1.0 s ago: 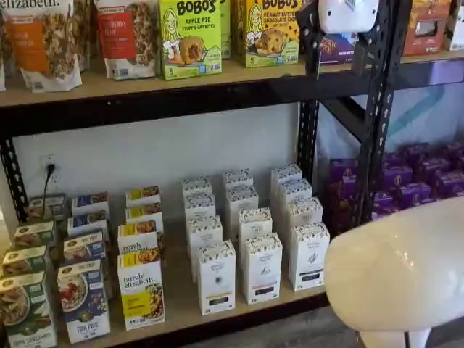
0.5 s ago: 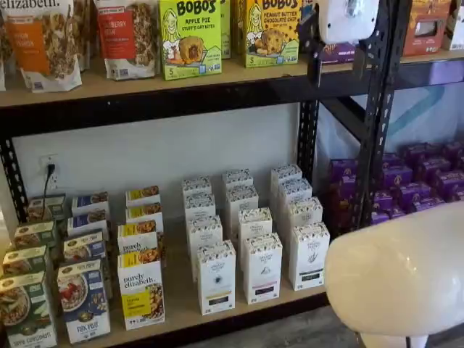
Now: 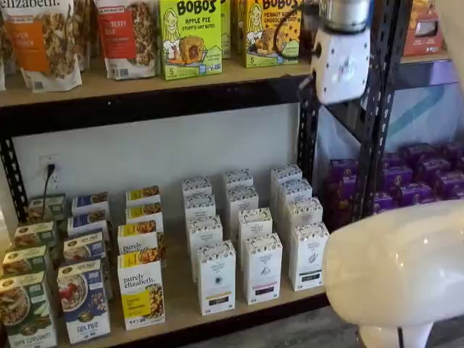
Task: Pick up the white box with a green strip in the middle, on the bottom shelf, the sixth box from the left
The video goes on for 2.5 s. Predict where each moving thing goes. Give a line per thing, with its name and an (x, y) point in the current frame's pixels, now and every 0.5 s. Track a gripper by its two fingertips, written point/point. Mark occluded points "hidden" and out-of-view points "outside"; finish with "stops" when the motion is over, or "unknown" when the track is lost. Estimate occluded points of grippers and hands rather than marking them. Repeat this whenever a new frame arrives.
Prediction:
robot gripper: (314, 134)/(352, 130) (315, 185)/(346, 179) (311, 217)/(336, 212) (307, 229)/(331, 224) (302, 237)/(328, 231) (297, 244)/(324, 239)

